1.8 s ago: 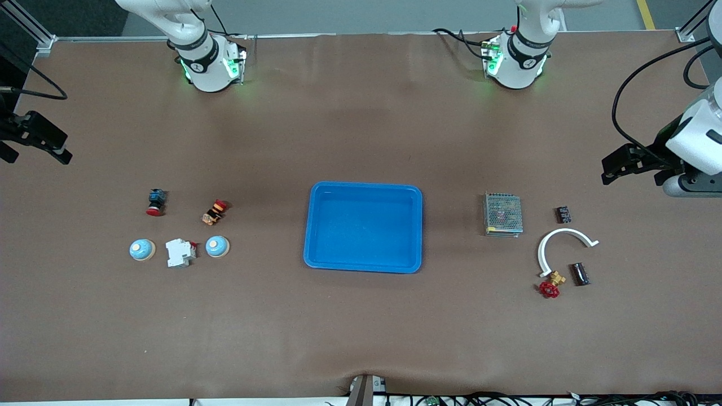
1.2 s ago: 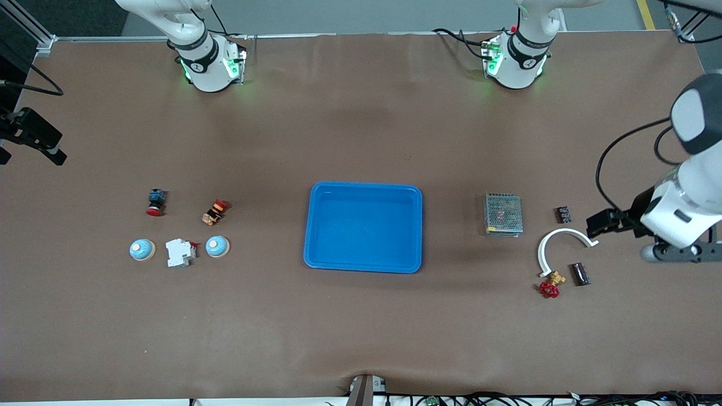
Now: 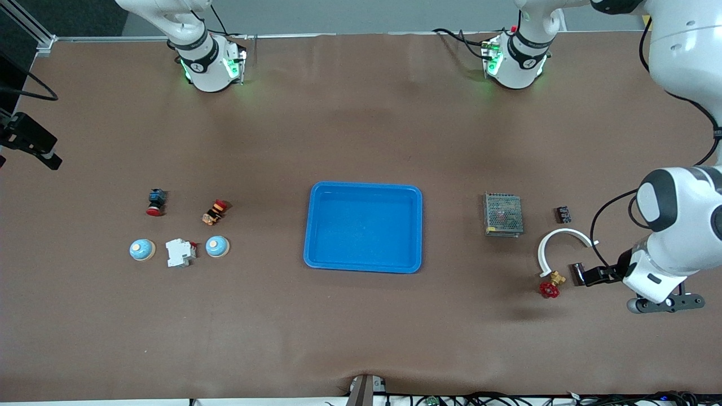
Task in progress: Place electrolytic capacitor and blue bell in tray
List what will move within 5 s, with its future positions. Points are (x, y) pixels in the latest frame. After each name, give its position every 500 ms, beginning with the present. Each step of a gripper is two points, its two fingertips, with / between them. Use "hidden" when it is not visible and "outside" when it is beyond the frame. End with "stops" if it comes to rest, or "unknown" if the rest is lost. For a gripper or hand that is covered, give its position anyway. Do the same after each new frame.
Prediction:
light blue bell: (217, 246) (217, 246) (217, 246) (217, 246) (217, 246) (217, 246) (217, 246) (217, 246) (217, 246) (224, 247) (261, 240)
black electrolytic capacitor: (580, 274) (580, 274) (580, 274) (580, 274) (580, 274) (580, 274) (580, 274) (580, 274) (582, 276) (583, 277) (560, 259)
robot's left gripper: (589, 283)/(624, 279) (583, 284)/(615, 278) (573, 280)/(603, 275) (572, 280)/(602, 274) (574, 280)/(603, 273) (573, 280)/(602, 273) (571, 282)/(599, 276) (574, 281)/(591, 278) (578, 282)/(587, 279) (582, 284)/(592, 282) (558, 266)/(568, 262)
robot's right gripper: (5, 165)/(57, 166) (4, 167)/(56, 168) (41, 166)/(87, 171) (136, 184)/(175, 191) (181, 214)/(214, 220) (200, 230)/(229, 235) (202, 242)/(230, 247) (198, 244)/(225, 249) (202, 244)/(229, 249) (214, 247)/(233, 250) (256, 234)/(275, 241)

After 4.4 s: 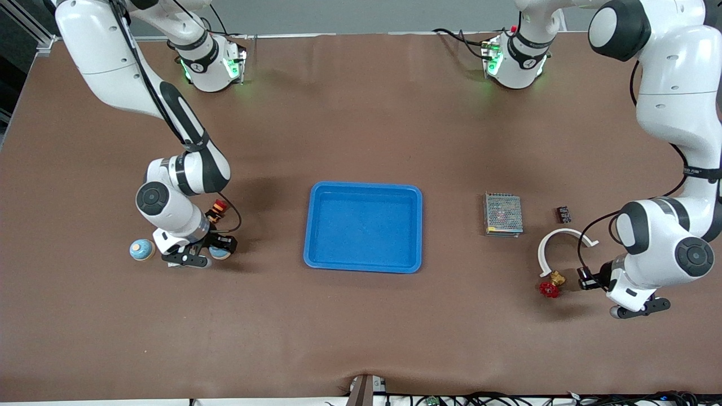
light blue bell: (220, 248) (258, 240) (286, 238) (314, 235) (323, 238) (325, 242) stops
black electrolytic capacitor: (585, 279) (566, 260) (514, 248) (463, 235) hidden hidden hidden hidden hidden hidden hidden
robot's left gripper: (582, 285)/(591, 283) (564, 269)/(575, 264) (508, 254)/(518, 249) (462, 239)/(471, 233) (429, 224)/(438, 217) (395, 220)/(403, 214) (390, 222)/(398, 216) (392, 219)/(400, 213) (394, 219)/(402, 213) (395, 219)/(403, 213) (389, 225)/(411, 208)
robot's right gripper: (212, 247)/(231, 250) (249, 236)/(268, 243) (297, 221)/(315, 232) (313, 225)/(330, 236) (318, 231)/(334, 243) (319, 236)/(334, 248) (320, 238)/(336, 250) (317, 236)/(340, 251) (315, 234)/(340, 249) (274, 240)/(305, 250) (186, 263)/(222, 265)

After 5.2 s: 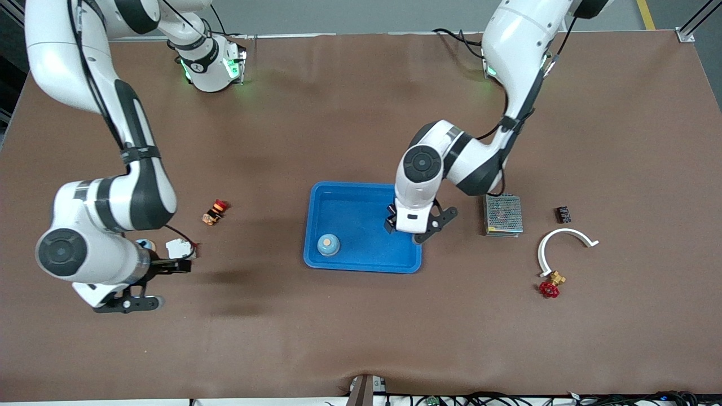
light blue bell: (141, 249) (141, 249) (141, 249) (141, 249) (141, 249) (141, 249) (141, 249) (141, 249) (141, 249) (142, 251) (177, 246)
robot's left gripper: (395, 227)/(419, 208) (442, 226)/(472, 209) (494, 221)/(530, 210) (556, 218)/(595, 214) (574, 218)/(611, 217) (562, 217)/(596, 216) (567, 209)/(598, 209) (559, 211)/(589, 210) (553, 215)/(581, 215) (549, 216)/(577, 216) (552, 217)/(571, 217)
robot's right gripper: (149, 271)/(186, 269) (124, 272)/(159, 268) (123, 264)/(156, 259) (116, 258)/(148, 254) (120, 254)/(151, 251) (122, 254)/(152, 251) (124, 255)/(154, 252) (129, 255)/(154, 253) (132, 256)/(153, 253) (135, 256)/(156, 253) (147, 259)/(169, 259)

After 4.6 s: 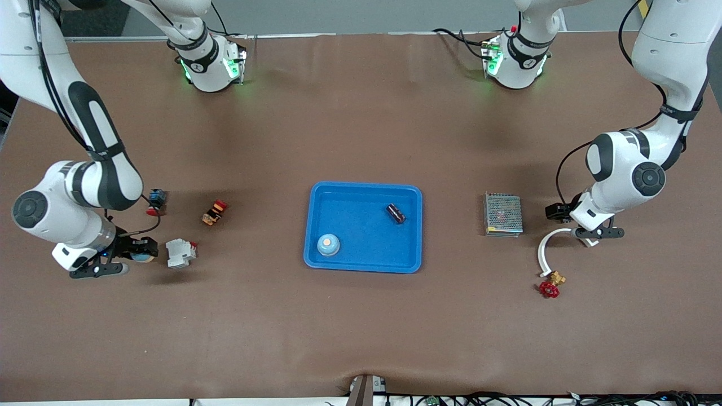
light blue bell: (142, 251) (184, 245) (226, 238) (262, 231) (289, 222) (317, 213) (329, 210) stops
short black electrolytic capacitor: (563, 214) (563, 214) (563, 214) (552, 215) (529, 218) (506, 220) (470, 225) (426, 232) (405, 238) (395, 244) (395, 247)
robot's left gripper: (549, 216)/(577, 216) (553, 217)/(571, 217) (557, 218)/(567, 218) (563, 220)/(574, 220) (555, 219)/(567, 218) (514, 222)/(526, 219) (460, 227)/(471, 222) (421, 231)/(431, 225) (404, 239)/(414, 234) (397, 246)/(407, 241) (397, 249)/(406, 244)
robot's right gripper: (134, 256)/(155, 254) (158, 257)/(180, 257) (218, 243)/(239, 247) (261, 226)/(281, 234) (301, 205)/(320, 213) (312, 205)/(330, 214) (320, 208)/(338, 217) (323, 208)/(341, 216) (325, 208)/(343, 216) (318, 208)/(343, 220) (319, 211)/(344, 223)

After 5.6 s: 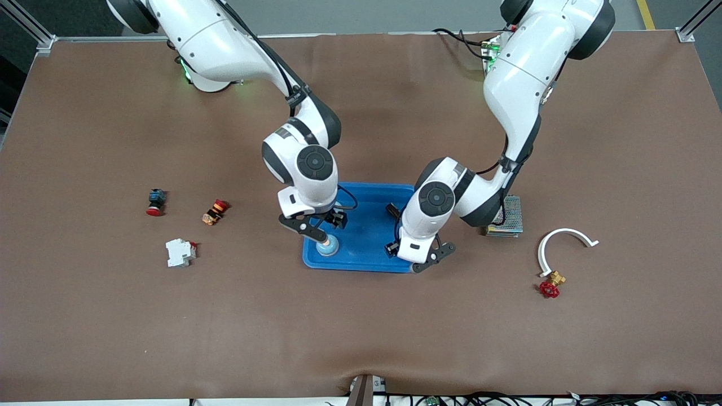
robot's left gripper: (393, 253)/(410, 243) (393, 261)/(419, 245) (420, 263)/(448, 247) (494, 259)/(527, 246) (602, 241)/(638, 238) (645, 205)/(688, 206) (653, 197)/(697, 194) (645, 164)/(691, 161) (619, 153)/(666, 152) (612, 165)/(657, 165) (614, 170)/(660, 169)
robot's right gripper: (306, 212)/(334, 225) (257, 239)/(288, 247) (192, 263)/(226, 266) (145, 252)/(183, 252) (88, 236)/(132, 234) (61, 207)/(107, 206) (38, 187)/(86, 189) (32, 176)/(80, 177) (27, 172)/(76, 173) (18, 170)/(70, 170) (15, 171)/(67, 172)

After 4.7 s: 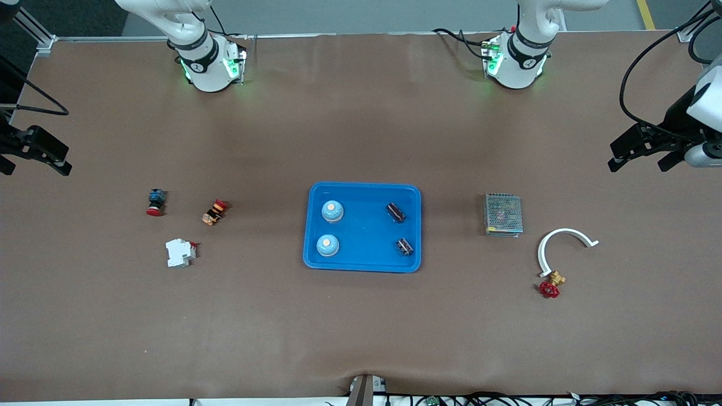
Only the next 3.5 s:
robot's left gripper: (612, 169)/(658, 169) (616, 170)/(661, 169) (611, 171)/(657, 171) (607, 178)/(652, 177) (604, 183)/(649, 182) (612, 183)/(659, 184) stops
robot's right gripper: (15, 171)/(68, 172) (14, 171)/(67, 172) (3, 168)/(57, 170) stops

